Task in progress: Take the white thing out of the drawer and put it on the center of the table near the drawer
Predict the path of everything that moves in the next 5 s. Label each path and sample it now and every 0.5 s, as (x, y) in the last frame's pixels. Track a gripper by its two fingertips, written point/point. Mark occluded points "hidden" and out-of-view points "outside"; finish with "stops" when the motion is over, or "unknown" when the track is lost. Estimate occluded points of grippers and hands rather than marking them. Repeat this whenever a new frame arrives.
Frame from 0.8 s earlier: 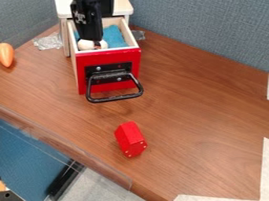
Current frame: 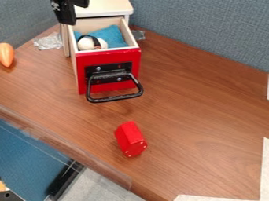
white toy sushi: (92, 44) (92, 44) (92, 44) (92, 45) (93, 47) (99, 37) (107, 34) (121, 47) (143, 78) (165, 75) (169, 85)
black robot gripper: (69, 24)/(84, 7) (68, 32)/(81, 18) (84, 38)/(95, 24) (89, 48)/(100, 34) (92, 51)/(97, 40) (99, 37)/(99, 28) (108, 32)/(105, 24) (123, 46)/(118, 37) (145, 79)/(139, 68) (167, 71)/(163, 63) (168, 68)/(172, 60)

